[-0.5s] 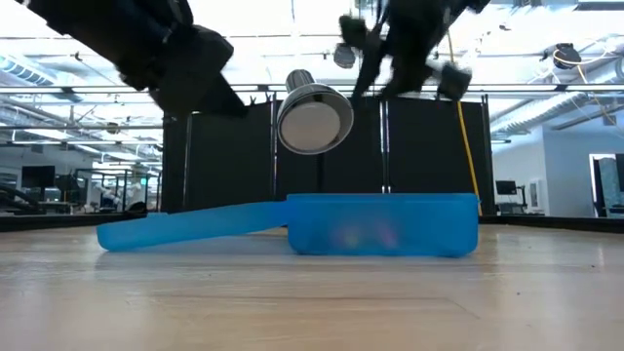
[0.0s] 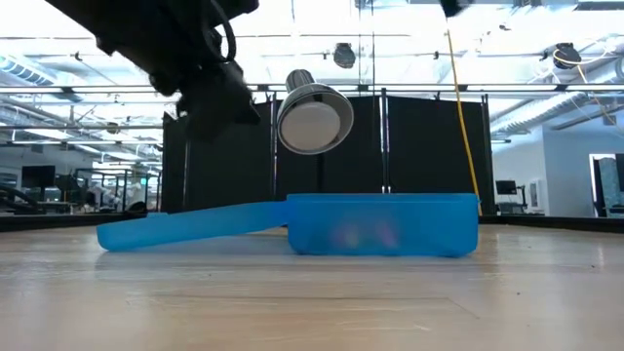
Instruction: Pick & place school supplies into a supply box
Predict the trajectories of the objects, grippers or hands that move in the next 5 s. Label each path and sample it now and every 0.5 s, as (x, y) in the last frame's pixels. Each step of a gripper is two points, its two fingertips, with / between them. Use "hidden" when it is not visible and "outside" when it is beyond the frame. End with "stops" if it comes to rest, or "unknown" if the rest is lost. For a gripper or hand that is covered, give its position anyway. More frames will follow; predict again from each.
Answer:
robot's left gripper: (261, 105)/(270, 117) outside outside (178, 58)/(177, 58) (169, 47)/(169, 47) (155, 67)/(155, 66) (152, 66)/(151, 65) stops
robot's right gripper: outside (438, 12)/(438, 12) (460, 10)/(460, 11) (467, 69)/(467, 69) (464, 68)/(464, 68) (478, 75)/(478, 75) (481, 66)/(481, 66) stops

